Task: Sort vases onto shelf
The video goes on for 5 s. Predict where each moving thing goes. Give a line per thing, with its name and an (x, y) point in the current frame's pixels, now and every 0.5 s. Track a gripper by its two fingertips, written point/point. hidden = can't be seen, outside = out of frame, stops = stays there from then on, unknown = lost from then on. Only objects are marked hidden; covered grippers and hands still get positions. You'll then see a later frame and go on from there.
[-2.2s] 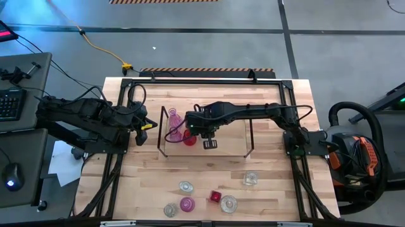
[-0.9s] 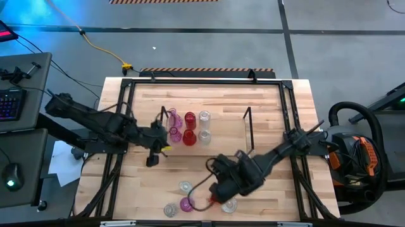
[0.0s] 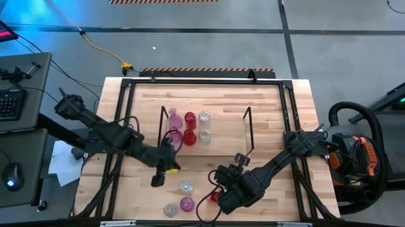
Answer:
clear round glass vase: (185, 187) (185, 187) (185, 187) (185, 187) (186, 187) (188, 187) (188, 187) (189, 187) (191, 183) (194, 175) (202, 166)
robot's left gripper: (181, 169)/(181, 169) (176, 181)/(176, 181) (179, 176)/(175, 181) (190, 179)/(186, 185) (188, 180)/(185, 186) (189, 180)/(186, 186) (189, 181)/(186, 187) (189, 181)/(186, 187) (190, 180)/(189, 183) (191, 173)/(190, 174) (202, 164)/(202, 165)
robot's right gripper: (225, 174)/(226, 171) (222, 181)/(224, 178) stops

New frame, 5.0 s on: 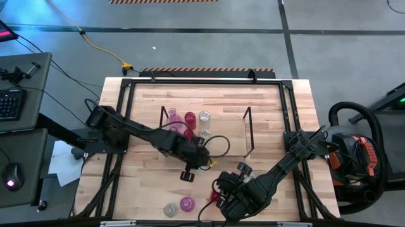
clear round glass vase: (202, 166) (206, 157) (204, 154) (204, 151) (204, 149) stops
robot's left gripper: (202, 164)/(202, 165) (204, 153)/(204, 155) (197, 154)/(197, 155) (203, 144)/(203, 146) (206, 146)/(205, 147) (206, 146)/(206, 147) (206, 145)/(206, 146) (206, 144)/(206, 146) (206, 143)/(206, 144) stops

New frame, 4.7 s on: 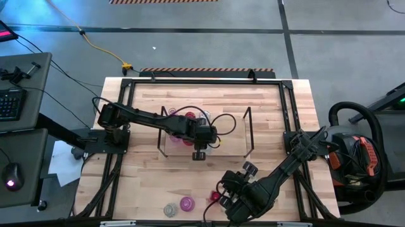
robot's left gripper: (207, 140)/(207, 143) (207, 141)/(207, 144) (207, 141)/(207, 144) (205, 139)/(205, 142) (201, 131)/(201, 135) (175, 129)/(175, 133) (157, 140)/(157, 144) (140, 144)/(141, 148) (147, 159)/(146, 163) (144, 157)/(143, 160) (146, 155)/(144, 159)
robot's right gripper: (228, 181)/(230, 178) (228, 181)/(230, 178) (228, 181)/(230, 178) (228, 181)/(230, 178) (226, 178)/(228, 175) (215, 176)/(216, 173) (198, 158)/(199, 154) (199, 164)/(201, 161) (207, 172)/(209, 169) (212, 176)/(214, 173) (218, 194)/(219, 191)

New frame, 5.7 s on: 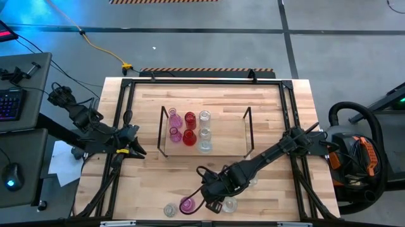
red square glass vase: hidden hidden hidden hidden hidden hidden (198, 176) (191, 157) (187, 148) stops
robot's left gripper: (146, 155)/(144, 159) (146, 155)/(144, 159) (146, 155)/(145, 158) (147, 154)/(145, 157) (147, 154)/(145, 157) (147, 154)/(146, 157) (150, 153)/(149, 156) (154, 153)/(154, 156) (158, 140)/(158, 143) stops
robot's right gripper: (215, 194)/(216, 191) (217, 197)/(219, 194) (215, 199)/(216, 196) (214, 198)/(215, 195) (214, 196)/(215, 194) (209, 191)/(209, 191) (200, 171)/(200, 171) (194, 152)/(194, 152) (192, 143)/(192, 143) stops

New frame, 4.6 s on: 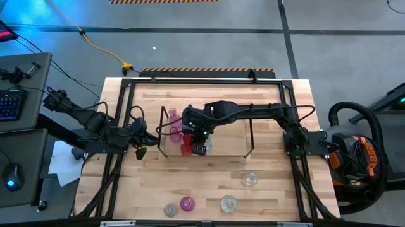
robot's left gripper: (158, 140)/(159, 143) (160, 143)/(160, 146) (160, 143)/(161, 146) (160, 143)/(161, 146) (160, 143)/(161, 146) (160, 143)/(161, 146) (160, 143)/(161, 145) (160, 142)/(161, 145) (159, 152)/(159, 155) (171, 164)/(171, 168) (172, 176)/(170, 179)
robot's right gripper: (192, 144)/(192, 144) (190, 145)/(190, 145) (192, 144)/(192, 143) (193, 143)/(193, 143) (193, 143)/(193, 141) (192, 143)/(192, 140) (190, 142)/(190, 139) (186, 140)/(186, 138) (181, 129)/(181, 127) (186, 131)/(186, 128) (212, 135)/(213, 133)

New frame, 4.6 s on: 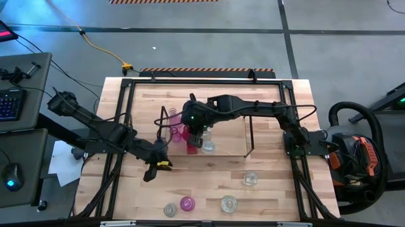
robot's left gripper: (172, 167)/(171, 170) (172, 177)/(171, 181) (179, 188)/(177, 191) (188, 184)/(187, 187) (188, 194)/(187, 197) (188, 202)/(188, 203) (187, 200)/(187, 204) (183, 197)/(182, 204) (183, 196)/(183, 204) (186, 199)/(186, 206) (185, 201)/(185, 202)
robot's right gripper: (188, 132)/(189, 129) (212, 137)/(214, 134) (226, 121)/(228, 118) (258, 117)/(260, 115) (265, 124)/(266, 122) stops

